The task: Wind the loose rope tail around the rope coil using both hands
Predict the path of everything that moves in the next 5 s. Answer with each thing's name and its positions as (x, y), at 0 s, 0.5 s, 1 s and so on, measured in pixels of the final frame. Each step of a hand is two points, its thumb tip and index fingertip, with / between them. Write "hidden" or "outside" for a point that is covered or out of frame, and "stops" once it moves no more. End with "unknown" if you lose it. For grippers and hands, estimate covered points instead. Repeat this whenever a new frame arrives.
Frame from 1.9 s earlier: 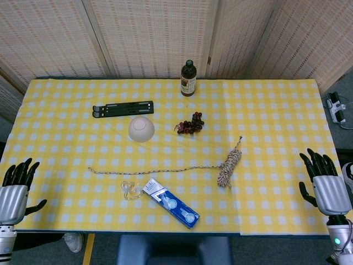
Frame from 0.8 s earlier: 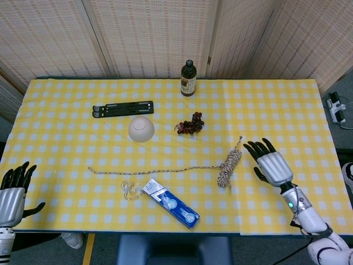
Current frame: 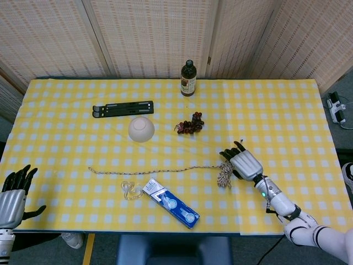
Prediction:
speckled rope coil: (223, 168) (221, 168) (215, 162) (212, 159) (210, 155) (210, 156) (210, 156) (210, 156) (209, 156) (196, 161) (173, 173)
left robot hand: (46, 206)/(37, 168) (46, 204)/(37, 166) (62, 188)/(61, 158) (81, 177)/(81, 161) (98, 172)/(98, 165) (103, 174)/(103, 169) (102, 174)/(103, 171) (103, 174)/(103, 171) (102, 172)/(103, 169) (102, 157)/(101, 154) (120, 146)/(119, 143)
right robot hand: (233, 171)/(220, 153) (231, 169)/(224, 156) (228, 165)/(220, 152) (226, 160)/(219, 147) (223, 157)/(217, 144) (222, 158)/(216, 145) (222, 158)/(216, 145) (223, 158)/(217, 145) (222, 158)/(216, 145) (207, 165)/(202, 152) (181, 178)/(176, 163)

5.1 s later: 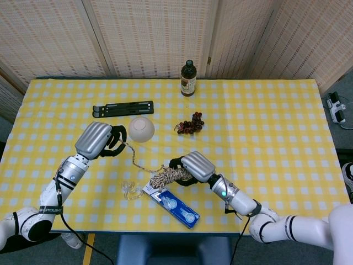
speckled rope coil: (168, 176) (152, 171) (153, 152) (163, 138) (173, 138) (173, 150) (161, 166) (152, 173) (146, 168) (152, 149) (168, 134)
left robot hand: (124, 145)/(124, 141) (143, 151)/(143, 147) (138, 163)/(138, 160) (121, 164)/(122, 160) (102, 156)/(102, 152) (98, 148)/(97, 145) (113, 140)/(113, 137) (142, 147)/(143, 144) (148, 157)/(149, 154) (137, 162)/(138, 158) (117, 159)/(117, 156)
right robot hand: (176, 180)/(171, 166) (157, 177)/(156, 163) (154, 159)/(156, 146) (163, 146)/(169, 131) (175, 148)/(181, 128) (177, 160)/(179, 139) (167, 176)/(164, 158) (158, 183)/(155, 165) (149, 178)/(149, 161) (152, 158)/(156, 141) (167, 143)/(174, 126)

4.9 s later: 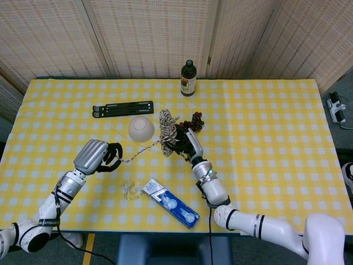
speckled rope coil: (167, 134) (176, 136) (173, 145) (161, 160) (148, 173) (141, 173) (143, 164) (147, 148) (154, 140) (155, 146) (156, 151)
left robot hand: (120, 161)/(120, 157) (105, 152)/(105, 149) (106, 149)/(105, 146) (117, 143)/(117, 140) (132, 142)/(133, 139) (145, 149)/(146, 146) (148, 158)/(149, 154) (143, 160)/(144, 156) (136, 158)/(137, 154) (128, 153)/(128, 149) (127, 154)/(129, 146)
right robot hand: (165, 143)/(172, 126) (175, 142)/(184, 126) (173, 153)/(180, 136) (165, 168)/(164, 151) (155, 181)/(152, 164) (146, 181)/(144, 164) (143, 171)/(145, 153) (147, 156)/(152, 140) (152, 148)/(160, 132) (155, 155)/(159, 136) (156, 160)/(158, 142)

